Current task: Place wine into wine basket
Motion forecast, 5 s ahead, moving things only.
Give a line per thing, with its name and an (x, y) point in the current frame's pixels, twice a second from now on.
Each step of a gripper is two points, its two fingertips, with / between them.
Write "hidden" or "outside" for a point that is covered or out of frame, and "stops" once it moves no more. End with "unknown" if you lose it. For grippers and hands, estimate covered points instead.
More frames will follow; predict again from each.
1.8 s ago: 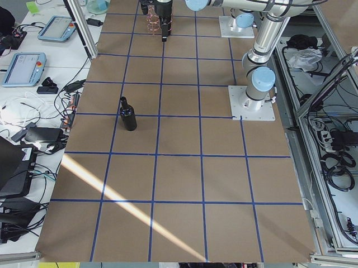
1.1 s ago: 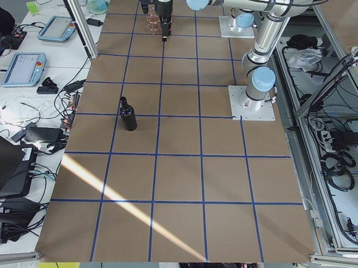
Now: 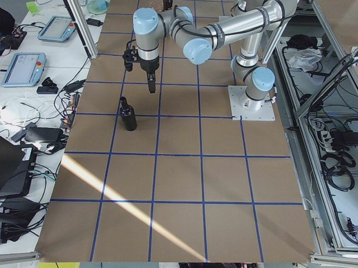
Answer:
dark wine bottle: (128, 116) (128, 116) (128, 116) (128, 116) (128, 116) (128, 116) (130, 113) (134, 108) (138, 104) (148, 90) (167, 66)
robot's left gripper: (153, 92)/(151, 77) (133, 110)/(134, 94) (126, 109)/(128, 94) (129, 110)/(130, 100) (128, 105)/(128, 102) (127, 107)/(128, 99) (124, 108)/(126, 99) (124, 106)/(125, 101) (129, 100)/(130, 95) (145, 78)/(145, 74) (169, 52)/(168, 48)

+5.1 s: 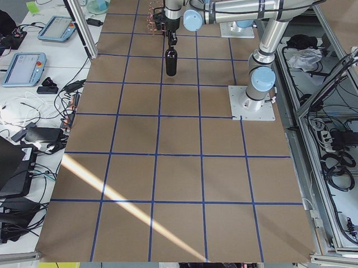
dark wine bottle: (171, 61) (175, 58) (179, 55) (182, 52) (184, 52) stops
robot's left gripper: (173, 47)/(172, 44) (189, 35)/(187, 32) (188, 37)/(186, 34) (184, 41)/(182, 37) (185, 40)/(183, 36) (186, 40)/(183, 35) (182, 38)/(177, 29) (178, 40)/(175, 30) (175, 41)/(175, 30) stops
robot's right gripper: outside outside outside outside outside outside outside outside (175, 5)/outside (180, 25)/(181, 15) (183, 36)/(184, 27)

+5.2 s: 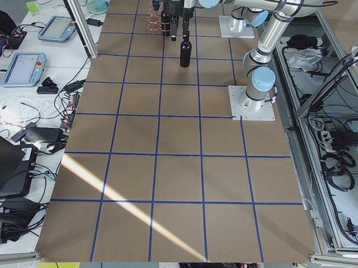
robot's right gripper: (185, 39)/(186, 29) (187, 42)/(188, 32) (186, 43)/(187, 33) (187, 42)/(187, 38) (186, 39)/(186, 35) (185, 19)/(186, 15) outside outside outside outside outside

